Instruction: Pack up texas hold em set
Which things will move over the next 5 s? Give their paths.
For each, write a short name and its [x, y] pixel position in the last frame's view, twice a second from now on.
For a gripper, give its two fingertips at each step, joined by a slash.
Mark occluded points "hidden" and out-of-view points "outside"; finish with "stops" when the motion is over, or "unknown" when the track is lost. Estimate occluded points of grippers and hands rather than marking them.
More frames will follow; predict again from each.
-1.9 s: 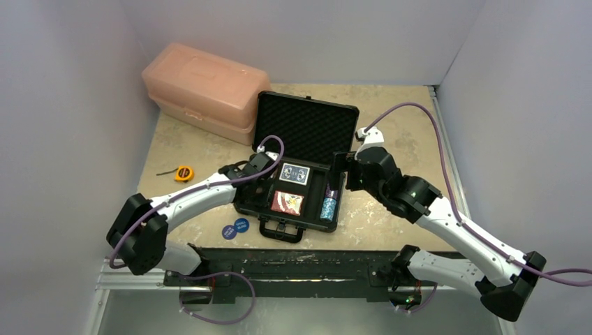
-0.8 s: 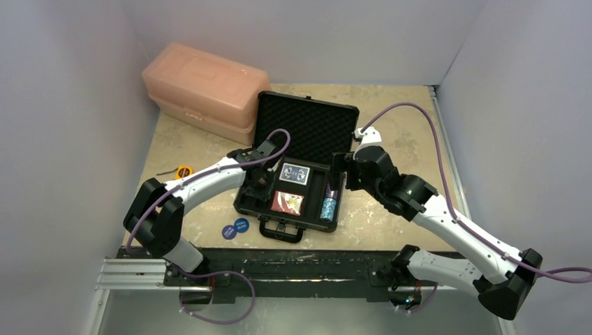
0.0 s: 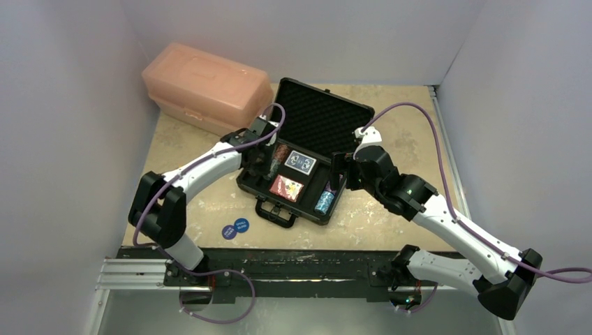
robot's left gripper: [261, 170]/[267, 172] [240, 178]/[259, 182] [231, 205]/[253, 207] [229, 219]/[250, 220] [232, 221]/[252, 222] [232, 221]/[251, 221] [235, 222]/[251, 221] [238, 222]/[251, 222] [241, 224]/[249, 224] [238, 224]/[247, 224] [238, 220]/[248, 220]

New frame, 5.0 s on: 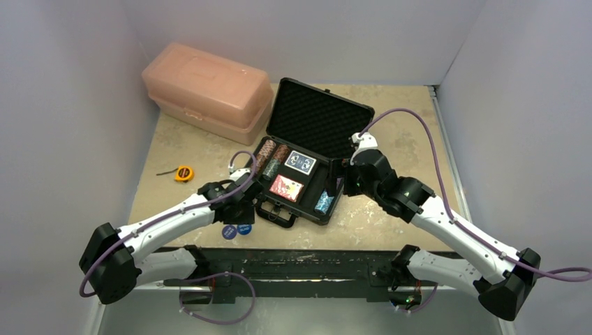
blue blind button: [244, 228] [244, 228] [245, 228] [249, 226] [251, 226] [252, 226] [254, 221] [256, 217] hidden hidden [298, 159]
robot's left gripper: [237, 220]/[249, 220] [237, 225]/[257, 225] [238, 225]/[260, 226] [242, 224]/[262, 226] [244, 224]/[259, 224] [246, 224]/[259, 225] [246, 224]/[259, 224] [251, 210]/[265, 211] [268, 189]/[281, 192] [285, 169]/[298, 172] [293, 154]/[306, 157]
robot's right gripper: [324, 182]/[351, 178] [325, 182]/[352, 178] [325, 182]/[353, 178] [325, 182]/[352, 178] [324, 183]/[351, 179] [324, 183]/[351, 179] [324, 183]/[351, 179] [323, 184]/[350, 180] [329, 180]/[357, 179] [336, 177]/[364, 179] [339, 176]/[366, 179]

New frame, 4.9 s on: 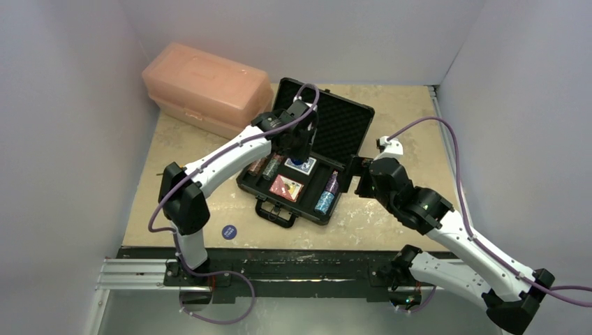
robot's left gripper: [292, 155]/[305, 159] [296, 152]/[308, 155] [296, 156]/[308, 158] [295, 156]/[308, 159] [292, 155]/[311, 159] [280, 157]/[303, 162] [251, 160]/[279, 164] [221, 178]/[252, 178] [206, 211]/[237, 204] [205, 230]/[232, 217] [213, 234]/[237, 221]

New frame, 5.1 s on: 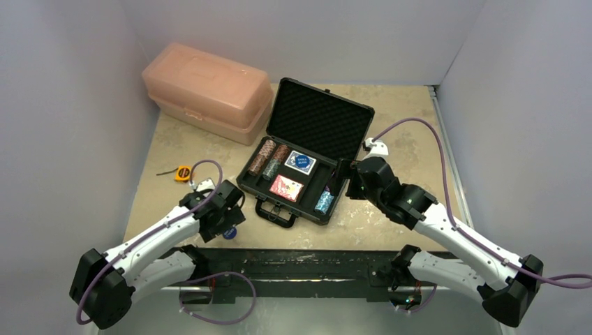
indigo blind button: [229, 232] [229, 232] [229, 232] [237, 228] [245, 225] stops
robot's left gripper: [214, 234]/[237, 221] [223, 234]/[242, 223] [223, 235]/[243, 222] [231, 230]/[250, 221] [239, 224]/[260, 218] [235, 225]/[255, 218] [237, 228]/[253, 223] stops

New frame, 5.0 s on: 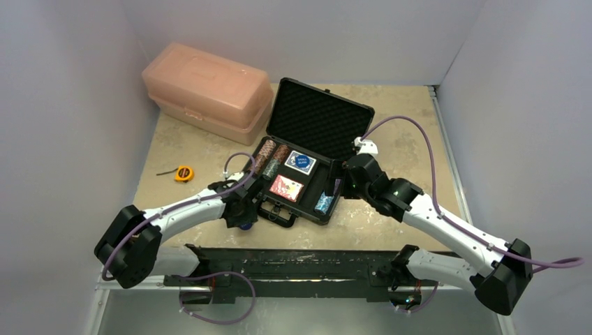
indigo blind button: [245, 224] [242, 223] [241, 217] hidden [261, 192] [270, 190] [282, 187] stops
robot's left gripper: [239, 224]/[251, 221] [236, 223]/[248, 220] [235, 218]/[247, 215] [241, 203]/[254, 201] [254, 191]/[267, 191] [271, 186]/[284, 187] [279, 183]/[291, 185] [279, 184]/[291, 185] [276, 182]/[298, 186] [268, 167]/[292, 173] [237, 161]/[262, 168]
robot's right gripper: [325, 184]/[352, 186] [324, 184]/[351, 186] [318, 179]/[345, 181] [318, 175]/[346, 177] [323, 173]/[350, 176] [324, 175]/[352, 177] [325, 178]/[353, 180] [326, 178]/[353, 180] [326, 178]/[353, 180] [330, 173]/[357, 176] [340, 162]/[367, 165]

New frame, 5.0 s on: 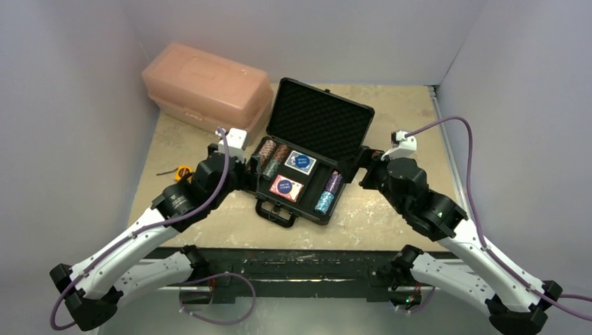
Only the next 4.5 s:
robot's left gripper: [233, 161]/[259, 169] [203, 164]/[231, 168] [193, 162]/[219, 164] [193, 154]/[216, 155] [200, 155]/[221, 157] [197, 152]/[219, 153] [192, 145]/[216, 143] [194, 150]/[219, 148] [209, 153]/[233, 155] [224, 155]/[243, 160]
robot's right gripper: [340, 161]/[367, 164] [342, 165]/[368, 167] [344, 171]/[368, 172] [343, 173]/[367, 173] [342, 175]/[366, 174] [342, 170]/[368, 171] [359, 121]/[384, 129] [376, 90]/[389, 97] [367, 92]/[373, 95] [362, 104]/[366, 106]

